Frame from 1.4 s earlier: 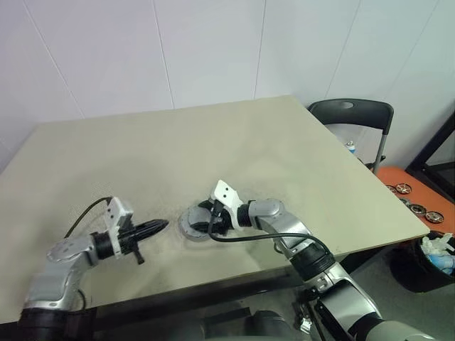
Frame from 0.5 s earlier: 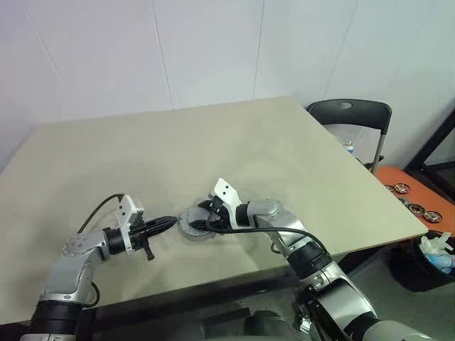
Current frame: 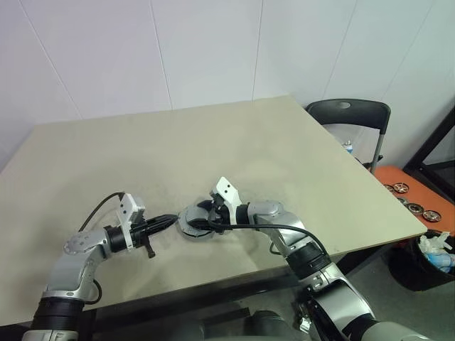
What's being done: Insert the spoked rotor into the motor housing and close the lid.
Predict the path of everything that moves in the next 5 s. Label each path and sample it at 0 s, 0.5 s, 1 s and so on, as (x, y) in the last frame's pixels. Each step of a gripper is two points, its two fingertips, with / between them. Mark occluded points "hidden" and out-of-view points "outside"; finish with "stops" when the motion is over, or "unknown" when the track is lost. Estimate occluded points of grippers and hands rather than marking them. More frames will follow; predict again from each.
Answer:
left gripper: (178, 217)/(176, 216) (180, 216)/(177, 215) (182, 216)/(179, 215) (183, 215)/(181, 214) (188, 215)/(185, 213) (191, 214)/(189, 213) (194, 213)/(191, 212) (196, 212)/(193, 211) (203, 214)/(200, 213) (208, 216)/(205, 214) (186, 194)/(183, 193)
right gripper: (187, 223)/(197, 205) (187, 221)/(197, 204) (187, 220)/(196, 202) (188, 218)/(196, 201) (194, 218)/(201, 200) (201, 221)/(210, 204) (212, 226)/(222, 212) (216, 229)/(230, 218) (207, 229)/(223, 217) (218, 228)/(231, 215) (206, 218)/(218, 196)

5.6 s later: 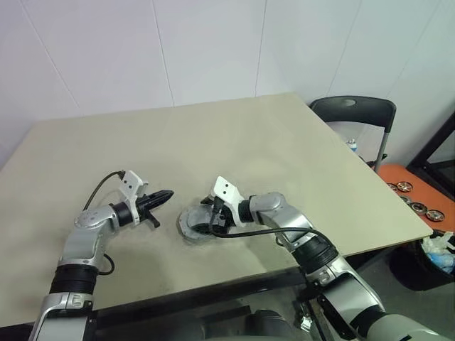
grey round lid: (198, 222) (198, 222) (199, 221) (200, 221) (203, 218) (204, 218) (205, 217) (206, 217) (206, 217) (206, 217) (203, 224)
round motor housing: (197, 225) (197, 225) (198, 224) (200, 224) (202, 221) (203, 220) (205, 220) (205, 220) (206, 220) (206, 220) (203, 227)
left gripper: (173, 192)/(171, 191) (176, 194)/(173, 193) (179, 197)/(176, 196) (182, 200)/(179, 199) (184, 202)/(181, 201) (185, 203)/(182, 202) (186, 204)/(183, 202) (192, 204)/(189, 203) (198, 204)/(195, 203) (203, 206)/(200, 205) (189, 210)/(186, 208)
right gripper: (191, 227)/(200, 202) (190, 230)/(199, 207) (191, 229)/(200, 206) (192, 227)/(200, 206) (196, 223)/(204, 204) (197, 222)/(205, 203) (198, 222)/(205, 202) (207, 218)/(217, 202) (216, 215)/(228, 202) (233, 218)/(245, 210) (211, 215)/(218, 212)

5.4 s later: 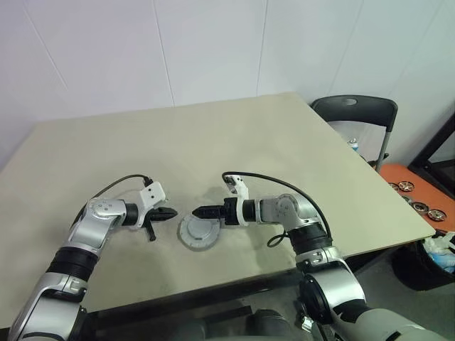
grey round lid: (200, 229) (200, 228) (200, 228) (197, 228) (192, 229) (190, 229) (188, 225) (187, 224) (200, 184) (205, 170) (205, 167)
round motor housing: (200, 232) (200, 232) (200, 232) (197, 232) (192, 232) (190, 232) (188, 228) (187, 227) (200, 187) (205, 173) (205, 171)
left gripper: (178, 213)/(175, 212) (195, 191)/(192, 190) (201, 205)/(198, 203) (199, 214)/(196, 213) (199, 216)/(196, 215) (198, 216)/(196, 214) (179, 162)/(175, 162) (176, 160)/(172, 159) (167, 156)/(164, 157) (180, 164)/(178, 169) (196, 164)/(191, 177)
right gripper: (192, 212)/(196, 214) (199, 211)/(203, 212) (217, 215)/(221, 216) (214, 220)/(218, 221) (206, 223)/(209, 225) (202, 225)/(206, 227) (200, 216)/(204, 220) (199, 213)/(203, 218) (213, 179)/(216, 187) (219, 167)/(222, 176) (219, 164)/(222, 174)

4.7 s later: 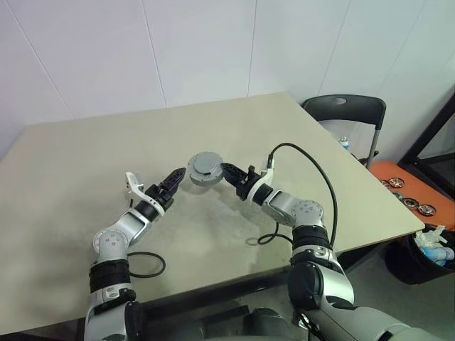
grey round lid: (206, 167) (204, 167) (202, 169) (190, 168) (170, 165) (148, 167) (123, 180) (120, 186) (111, 192) (116, 190) (120, 188)
round motor housing: (206, 170) (204, 171) (202, 172) (190, 171) (170, 169) (148, 170) (124, 183) (121, 188) (112, 194) (117, 193) (121, 190)
left gripper: (186, 168)/(184, 173) (200, 162)/(195, 176) (203, 160)/(199, 173) (188, 159)/(186, 170) (167, 157)/(167, 167) (144, 158)/(145, 168) (121, 169)/(123, 178) (117, 171)/(121, 183) (102, 180)/(108, 195) (90, 190)/(98, 205) (153, 164)/(134, 161)
right gripper: (220, 164)/(223, 174) (218, 164)/(222, 174) (217, 165)/(221, 176) (216, 162)/(220, 175) (216, 158)/(218, 173) (215, 155)/(218, 172) (214, 154)/(217, 171) (212, 156)/(215, 172) (211, 157)/(215, 173) (209, 158)/(213, 174) (210, 165)/(224, 166)

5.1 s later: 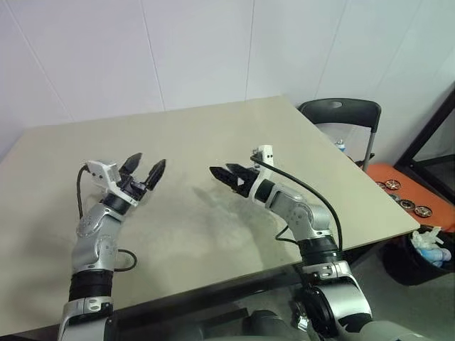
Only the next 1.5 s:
left gripper: (166, 159)/(141, 153) (182, 194)/(164, 179) (185, 196)/(167, 179) (187, 192)/(168, 175)
right gripper: (210, 167)/(226, 164) (224, 185)/(242, 173) (225, 185)/(244, 172) (225, 182)/(244, 169)

